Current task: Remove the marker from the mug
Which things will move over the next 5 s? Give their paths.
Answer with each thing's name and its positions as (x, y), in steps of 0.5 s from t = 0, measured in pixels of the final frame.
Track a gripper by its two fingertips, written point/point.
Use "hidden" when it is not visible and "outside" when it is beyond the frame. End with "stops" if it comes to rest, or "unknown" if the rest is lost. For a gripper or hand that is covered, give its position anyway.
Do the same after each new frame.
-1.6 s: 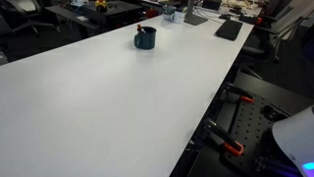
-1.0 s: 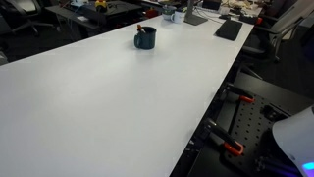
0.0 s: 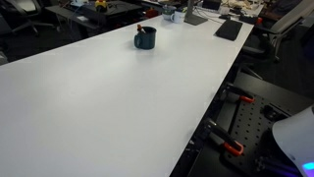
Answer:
gripper: outside outside outside outside outside outside outside outside (148, 11)/(122, 12) (146, 12)/(122, 13) (147, 20)/(124, 23)

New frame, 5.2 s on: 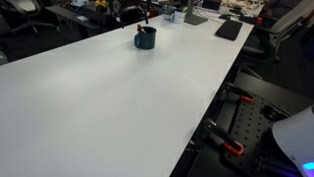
gripper: (147, 27)/(125, 32) (143, 34)/(125, 38) (143, 32)/(124, 36) (144, 35)/(127, 38) (141, 27)/(124, 29) (141, 26)/(124, 28) (142, 28)/(125, 29) (144, 28)/(128, 29) (146, 27)/(130, 27) (146, 27)/(131, 28) (147, 30)/(132, 31)

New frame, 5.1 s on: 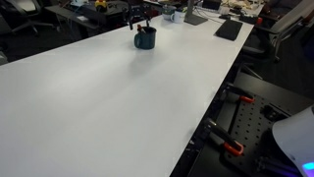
gripper: (148, 30)/(132, 31) (150, 29)/(135, 30) (148, 32)/(137, 32) (146, 32)/(140, 33) (146, 32)/(140, 32) (143, 27)/(137, 27) (143, 24)/(136, 24) (148, 24)/(133, 25) (149, 26)/(133, 27) (147, 29)/(136, 29) (143, 28)/(140, 28)

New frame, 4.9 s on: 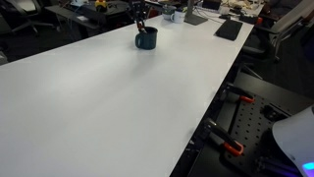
orange-capped marker: (145, 32) (146, 31) (146, 30) (144, 25) (140, 17) (139, 8) (143, 6) (150, 15) hidden hidden hidden
gripper: (143, 29)/(139, 29) (144, 26)/(141, 27) (145, 26)/(141, 26) (144, 21)/(141, 21) (141, 6)/(138, 6) outside outside (153, 7)/(150, 6) (152, 22)/(150, 22) (153, 24)/(148, 22) (153, 24)/(147, 22)

